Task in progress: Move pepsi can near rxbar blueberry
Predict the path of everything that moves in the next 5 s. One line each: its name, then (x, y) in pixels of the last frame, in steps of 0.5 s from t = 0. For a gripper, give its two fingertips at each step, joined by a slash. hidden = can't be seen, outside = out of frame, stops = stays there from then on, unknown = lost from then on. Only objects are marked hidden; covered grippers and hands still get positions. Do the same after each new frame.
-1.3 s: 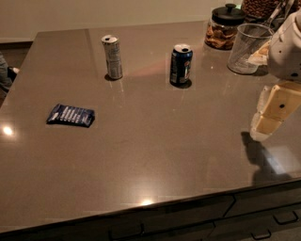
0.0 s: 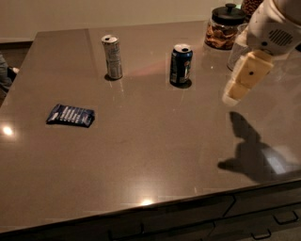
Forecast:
blue pepsi can: (181, 65) (181, 65) (181, 65) (181, 65) (181, 65) (181, 65) (181, 65) (181, 65) (177, 65) (165, 67) (136, 77)
robot gripper with yellow fingers: (229, 102)/(237, 41) (213, 84)/(231, 32) (198, 72)/(224, 27) (188, 64)/(217, 26) (181, 59)/(211, 25) (175, 62)/(204, 30) (170, 65)/(198, 34) (172, 63)/(187, 46) (169, 63)/(180, 49) (158, 66)/(168, 51) (129, 77)/(140, 59)

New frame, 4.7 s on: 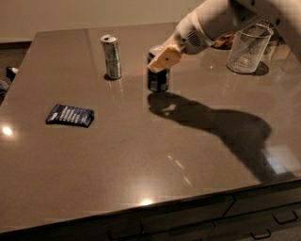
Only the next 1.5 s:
blue pepsi can: (159, 69) (128, 81) (103, 91) (105, 93)
robot gripper with yellow fingers: (151, 69)/(161, 53) (121, 81)/(131, 62) (96, 92)/(104, 72) (99, 95)/(107, 75)

